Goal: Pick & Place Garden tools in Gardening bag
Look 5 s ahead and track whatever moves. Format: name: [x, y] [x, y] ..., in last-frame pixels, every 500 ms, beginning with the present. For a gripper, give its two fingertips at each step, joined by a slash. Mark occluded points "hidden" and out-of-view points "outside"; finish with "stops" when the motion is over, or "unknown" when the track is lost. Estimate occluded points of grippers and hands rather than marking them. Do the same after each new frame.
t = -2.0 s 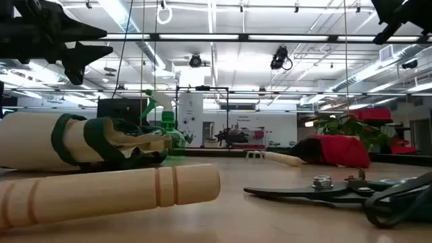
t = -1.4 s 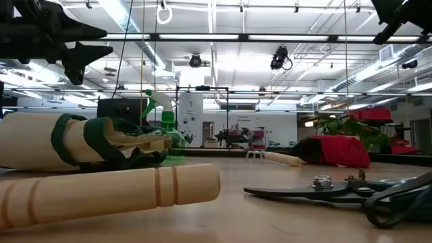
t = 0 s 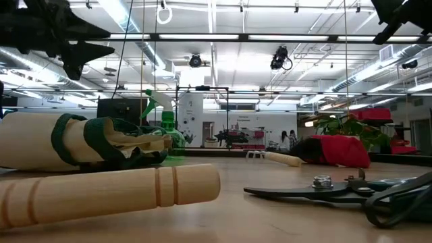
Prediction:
beige canvas garden bag with green trim: [80, 142] [80, 142] [80, 142] [80, 143] [80, 143] [78, 143] [87, 136] [166, 109] [228, 102] [193, 104] [189, 105]
robot's left gripper: [114, 50]/[111, 36] [130, 91]/[132, 80] [120, 120]/[124, 114] [112, 138]/[117, 133] [109, 143]/[115, 138] [111, 141]/[113, 140] [121, 136]/[121, 136] [179, 71]/[179, 71] [194, 52]/[194, 52] [185, 68]/[185, 68] [185, 69]/[185, 68]

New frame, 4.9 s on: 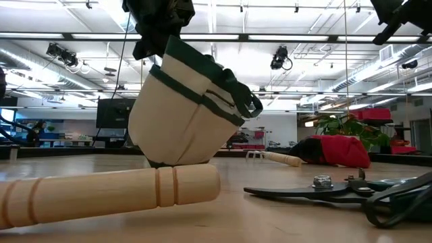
beige canvas garden bag with green trim: [189, 105] [189, 106] [191, 107] [192, 108] [192, 108] [189, 109] [187, 109] [184, 110] [182, 111] [196, 112] [223, 113]
robot's left gripper: [184, 69]/[184, 69] [185, 69]/[185, 69] [187, 70]/[187, 70] [187, 70]/[187, 70] [187, 70]/[187, 70] [188, 70]/[188, 70] [187, 70]/[188, 70] [187, 71]/[187, 71] [182, 74]/[182, 74] [168, 84]/[168, 84] [156, 88]/[156, 88]
robot's right gripper: outside outside [300, 2]/[297, 16] [274, 92]/[277, 103] [263, 111]/[267, 123] [244, 110]/[249, 122] [238, 117]/[243, 128] [239, 118]/[240, 119] [246, 124]/[246, 124] [275, 110]/[275, 110] [299, 106]/[299, 106]

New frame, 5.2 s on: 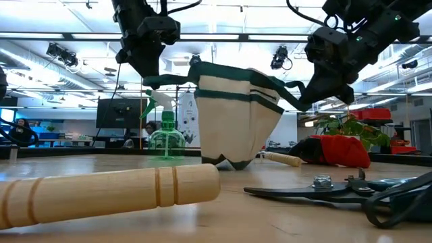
beige canvas garden bag with green trim: [234, 113] [232, 114] [228, 115] [229, 115] [226, 115] stops
robot's left gripper: [156, 88]/[156, 88] [157, 88]/[158, 88] [149, 102]/[149, 102] [163, 99]/[164, 99] [164, 98]/[165, 99] [164, 98]/[165, 98] [164, 98]/[167, 99] [162, 97]/[168, 99] [167, 91]/[173, 93] [157, 91]/[164, 94] [145, 86]/[151, 87]
robot's right gripper: [299, 103]/[299, 103] [296, 99]/[296, 99] [296, 99]/[296, 99] [296, 104]/[296, 104] [291, 106]/[291, 107] [290, 104]/[292, 109] stops

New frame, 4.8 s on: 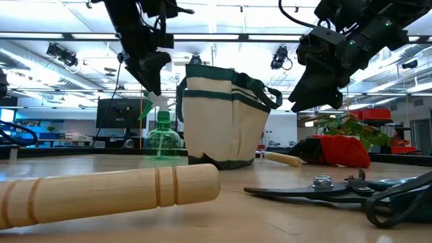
green spray bottle: [161, 130] [161, 130] [161, 130] [161, 130] [161, 130] [161, 130] [163, 125] [169, 103] [176, 81] [193, 53] [218, 39]
robot's left gripper: [151, 90]/[159, 94] [128, 78]/[134, 82] [144, 80]/[146, 82] [144, 88]/[142, 89] [151, 87]/[149, 88] [152, 105]/[149, 107] [156, 107]/[154, 108] [155, 107]/[154, 107] [160, 79]/[160, 78] [180, 21]/[180, 19] [202, 21]/[202, 18]

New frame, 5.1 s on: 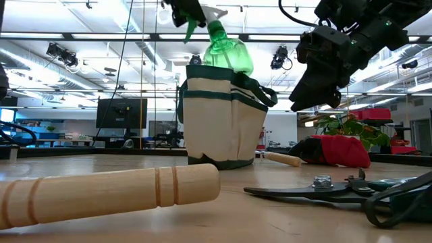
beige canvas garden bag with green trim: [223, 115] [223, 115] [221, 116] [218, 117] [214, 117] [212, 117] stops
green spray bottle: [221, 45] [224, 62] [225, 72] hidden hidden hidden hidden hidden hidden hidden hidden
robot's left gripper: [205, 26]/[205, 23] [209, 42]/[209, 40] [211, 52]/[211, 50] [207, 63]/[207, 61] [205, 81]/[205, 80] [204, 94]/[204, 91] [202, 90]/[202, 87] [201, 77]/[201, 73] [202, 67]/[202, 63] [199, 65]/[199, 62] [198, 65]/[199, 62]
robot's right gripper: [289, 100]/[291, 110] [289, 100]/[291, 109] [289, 99]/[291, 109] [289, 99]/[291, 108] [289, 99]/[291, 108] [290, 100]/[291, 109] [290, 100]/[291, 109] [286, 110]/[291, 118] [278, 147]/[285, 151] [264, 157]/[272, 157] [262, 164]/[268, 164]

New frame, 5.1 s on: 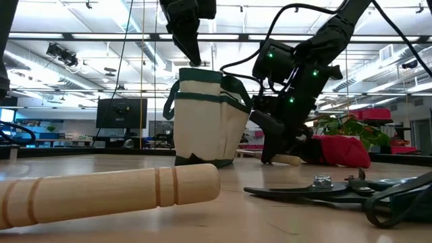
hand rake with wooden handle: [269, 157] [271, 153] [270, 103] [254, 36] [252, 9] [225, 15] [203, 30] [212, 38] [213, 47] [211, 55] [214, 60]
robot's left gripper: [198, 65]/[199, 62] [198, 65]/[199, 62] [198, 65]/[199, 62] [199, 59]/[199, 56] [199, 42]/[200, 38] [197, 37]/[198, 32] stops
robot's right gripper: [263, 164]/[267, 164] [270, 157]/[273, 156] [268, 106]/[270, 107] [250, 37]/[251, 40] [248, 5]/[247, 9] [218, 16]/[218, 21] [195, 29]/[195, 33] [207, 40]/[207, 44] [208, 47]/[208, 51] [205, 60]/[205, 64] [211, 70]/[212, 73]

